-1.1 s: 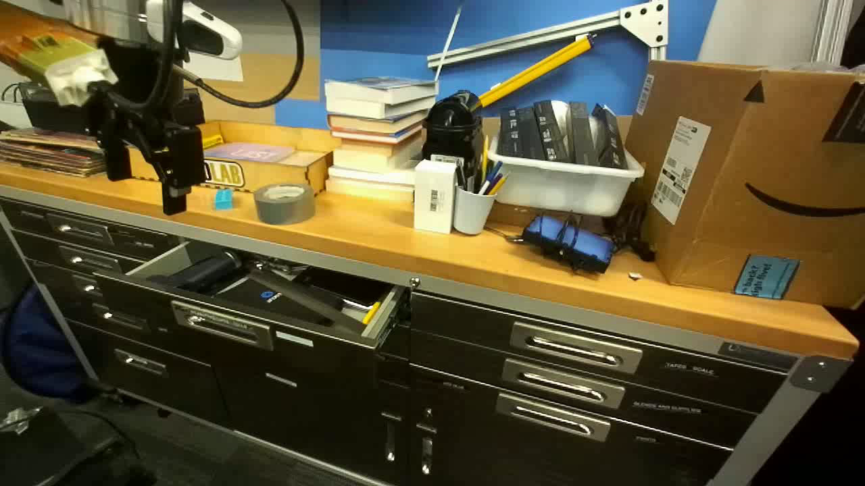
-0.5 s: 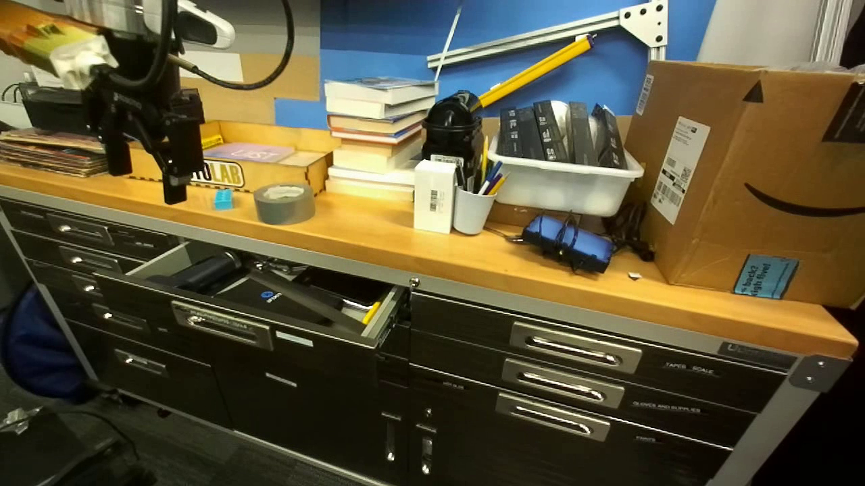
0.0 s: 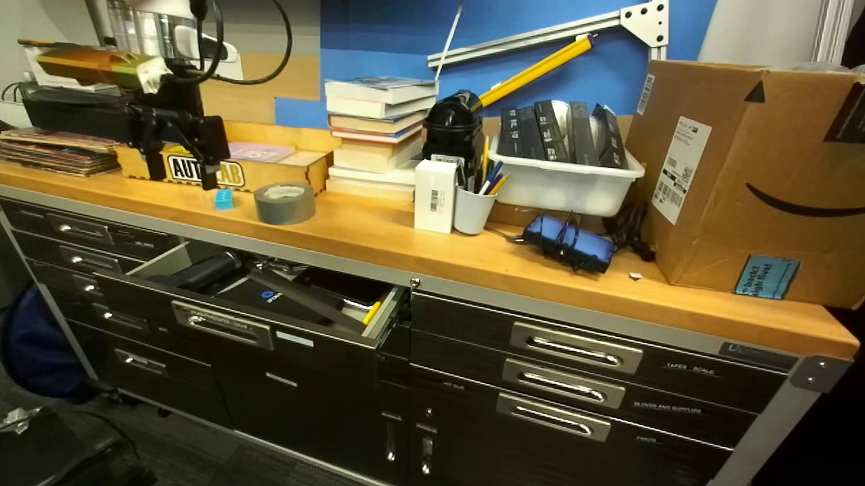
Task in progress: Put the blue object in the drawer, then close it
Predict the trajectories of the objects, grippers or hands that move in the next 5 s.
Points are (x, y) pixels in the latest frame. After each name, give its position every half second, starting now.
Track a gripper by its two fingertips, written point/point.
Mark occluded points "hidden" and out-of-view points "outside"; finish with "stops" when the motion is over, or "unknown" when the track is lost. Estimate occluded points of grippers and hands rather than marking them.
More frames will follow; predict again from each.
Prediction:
blue toy block: (224, 198) (224, 198) (224, 198) (217, 203) (211, 207) (206, 214) (239, 259) (256, 282) (259, 288) (259, 288) (274, 277)
black drawer with metal handle: (254, 302) (254, 302) (254, 302) (254, 302) (254, 302) (254, 302) (254, 302) (254, 302) (254, 302) (254, 302) (274, 296)
black robot gripper: (158, 180)/(210, 189) (186, 185)/(235, 193) (180, 190)/(227, 197) (182, 200)/(220, 205) (184, 209)/(213, 213) (188, 219)/(208, 222) (215, 246)/(233, 252) (202, 256)/(238, 268) (175, 287)/(216, 309) (171, 328)/(214, 351) (208, 326)/(242, 346)

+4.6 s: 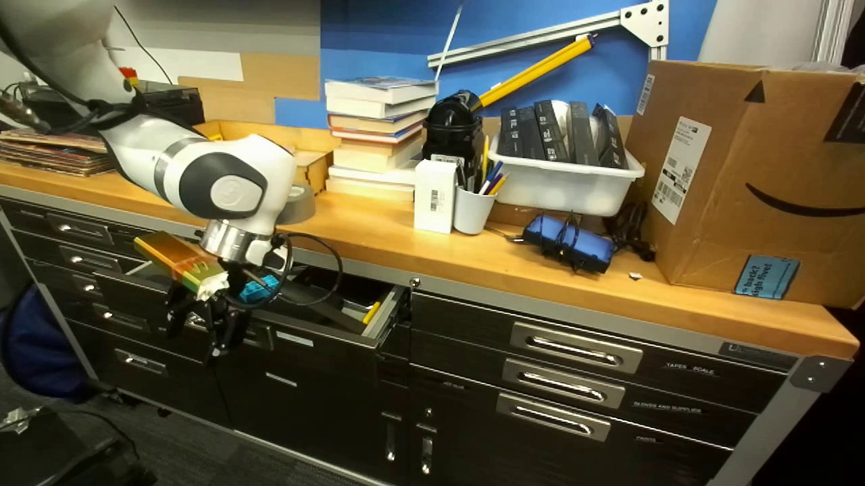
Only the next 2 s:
blue toy block: (259, 288) (277, 275) hidden hidden hidden
black drawer with metal handle: (254, 302) (279, 295) (287, 291) (293, 287) (297, 285)
black robot gripper: (172, 336)/(216, 358) (217, 324)/(248, 343) (229, 309)/(258, 328) (238, 295)/(267, 314) (245, 285)/(273, 304)

